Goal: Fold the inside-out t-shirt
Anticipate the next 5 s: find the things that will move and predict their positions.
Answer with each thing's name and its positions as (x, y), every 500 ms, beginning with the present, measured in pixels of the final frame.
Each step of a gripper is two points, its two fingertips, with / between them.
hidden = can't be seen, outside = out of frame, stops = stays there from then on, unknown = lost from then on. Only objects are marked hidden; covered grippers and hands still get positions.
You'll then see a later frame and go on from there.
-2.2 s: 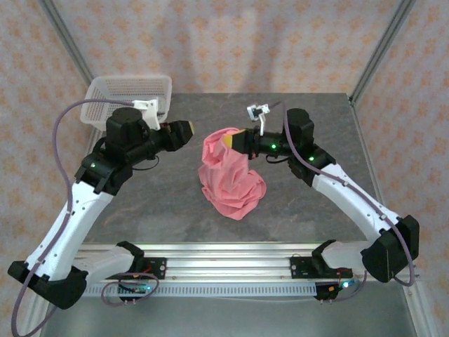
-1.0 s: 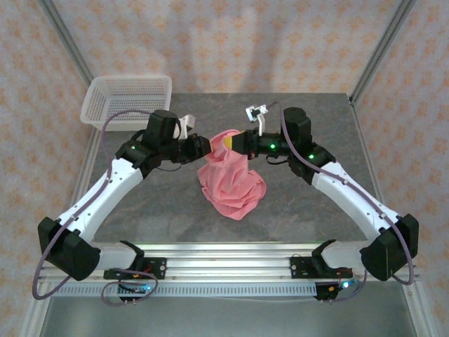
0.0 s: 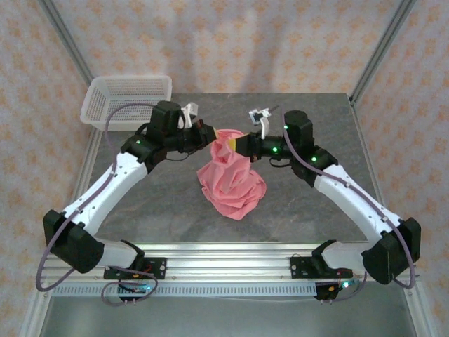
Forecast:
pink t-shirt: (231, 178) (227, 169) (227, 171) stops
robot's left gripper: (217, 135)/(217, 135) (212, 114)/(212, 114) (215, 117)/(215, 117) (210, 115)/(210, 115) (210, 115)/(210, 115) (209, 115)/(209, 115) (191, 122)/(200, 117) (185, 145)/(195, 141) (195, 129)/(204, 124) (200, 110)/(200, 110) (204, 111)/(204, 111)
robot's right gripper: (230, 143)/(230, 143) (244, 160)/(253, 155) (223, 128)/(233, 119) (212, 139)/(212, 139) (223, 130)/(231, 125) (216, 142)/(225, 136) (213, 132)/(213, 132) (213, 130)/(213, 130) (213, 131)/(213, 131) (230, 138)/(234, 138) (226, 131)/(236, 123)

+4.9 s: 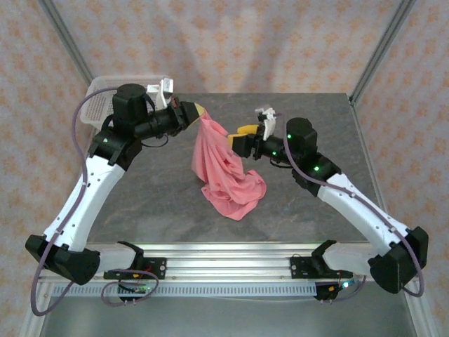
pink t-shirt: (224, 171) (225, 178) (225, 180) (225, 178) (226, 182) (216, 193) (209, 199) (209, 199) (214, 192) (233, 165) (234, 177)
robot's left gripper: (202, 110)/(202, 110) (209, 130)/(209, 130) (207, 134)/(207, 134) (200, 132)/(200, 132) (174, 149)/(182, 147) (128, 126)/(144, 120) (206, 155)/(220, 154) (225, 175)/(240, 177) (229, 162)/(229, 162) (192, 142)/(192, 142) (172, 179)/(172, 179)
robot's right gripper: (230, 137)/(239, 131) (215, 141)/(223, 134) (204, 153)/(212, 144) (225, 152)/(225, 152) (223, 143)/(223, 143) (180, 176)/(186, 169) (253, 161)/(265, 162) (255, 184)/(265, 186) (263, 182)/(263, 182) (288, 194)/(292, 195) (236, 173)/(250, 163)

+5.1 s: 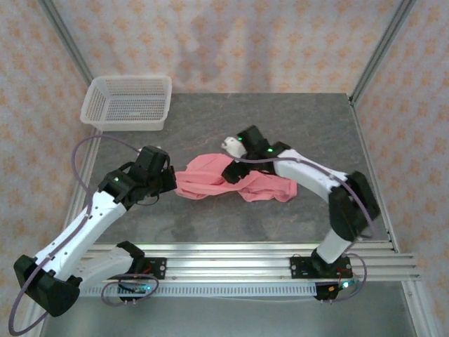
pink t-shirt: (234, 180) (231, 182) (230, 182) (229, 181) (228, 181) (227, 180) (228, 179) (228, 179) (227, 179) stops
robot's left gripper: (171, 178)/(171, 178) (166, 177)/(166, 177) (158, 176)/(158, 176) (165, 145)/(177, 143) (182, 159)/(192, 159) (198, 164)/(207, 164) (209, 160)/(209, 160) (215, 135)/(215, 135) (217, 138)/(217, 138) (217, 139)/(217, 139) (185, 151)/(189, 149)
robot's right gripper: (226, 174)/(238, 160) (213, 184)/(219, 167) (210, 173)/(210, 173) (210, 151)/(210, 151) (215, 146)/(215, 146) (213, 147)/(213, 147) (214, 147)/(214, 147) (236, 149)/(242, 149) (228, 159)/(236, 158) (223, 159)/(224, 159) (221, 150)/(221, 150)

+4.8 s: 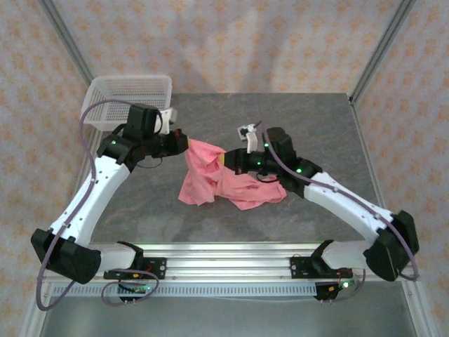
pink t-shirt: (225, 178) (222, 184) stops
robot's left gripper: (189, 143)/(189, 143) (176, 140)/(188, 140) (195, 152)/(209, 162) (196, 141)/(206, 146) (204, 141)/(210, 145) (205, 126)/(205, 126) (213, 127)/(213, 127) (212, 128)/(212, 128) (212, 128)/(212, 128) (211, 131)/(211, 131) (211, 134)/(211, 134)
robot's right gripper: (221, 158)/(221, 158) (223, 148)/(223, 148) (219, 148)/(219, 148) (219, 149)/(219, 149) (220, 149)/(220, 149) (239, 156)/(242, 156) (219, 141)/(228, 133) (213, 136)/(225, 127) (215, 135)/(228, 130) (231, 156)/(238, 155) (214, 146)/(224, 138)

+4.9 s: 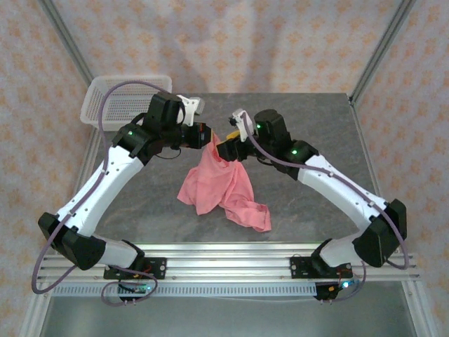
robot's left gripper: (211, 134)/(211, 134) (212, 134)/(212, 134) (212, 135)/(212, 135) (214, 137)/(214, 137) (214, 135)/(214, 135) (213, 134)/(213, 134) (213, 135)/(213, 135) (215, 135)/(217, 135) (207, 155)/(219, 156) (209, 182)/(216, 183) (195, 181)/(195, 181)
robot's right gripper: (217, 146)/(228, 139) (215, 137)/(225, 129) (240, 145)/(245, 143) (217, 150)/(231, 145) (210, 144)/(229, 138) (233, 143)/(243, 143) (228, 152)/(241, 152) (252, 152)/(252, 152) (271, 170)/(283, 174) (268, 181)/(277, 176) (255, 180)/(255, 180)

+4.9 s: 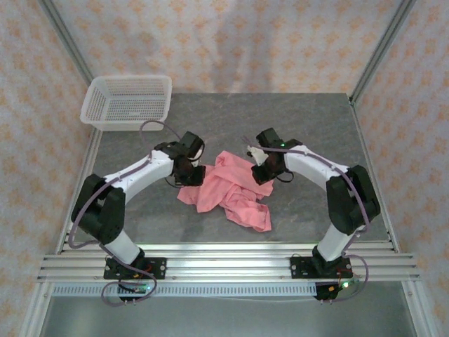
pink t-shirt: (229, 189) (229, 189) (229, 189) (226, 187) (222, 186) (220, 186) (220, 185) (219, 186) (215, 188) (213, 188) (207, 188)
robot's left gripper: (199, 183)/(199, 183) (203, 178)/(210, 177) (206, 182)/(206, 182) (200, 173)/(200, 173) (201, 165)/(201, 165) (195, 166)/(195, 166) (195, 166)/(195, 166) (190, 165)/(190, 165) (188, 160)/(188, 160) (183, 163)/(183, 163) (172, 168)/(172, 168)
robot's right gripper: (257, 179)/(258, 178) (259, 172)/(269, 169) (262, 178)/(272, 176) (261, 178)/(261, 178) (233, 194)/(240, 192) (239, 180)/(247, 177) (237, 189)/(245, 186) (254, 198)/(254, 198) (260, 207)/(263, 206) (243, 194)/(252, 192) (232, 194)/(232, 194)

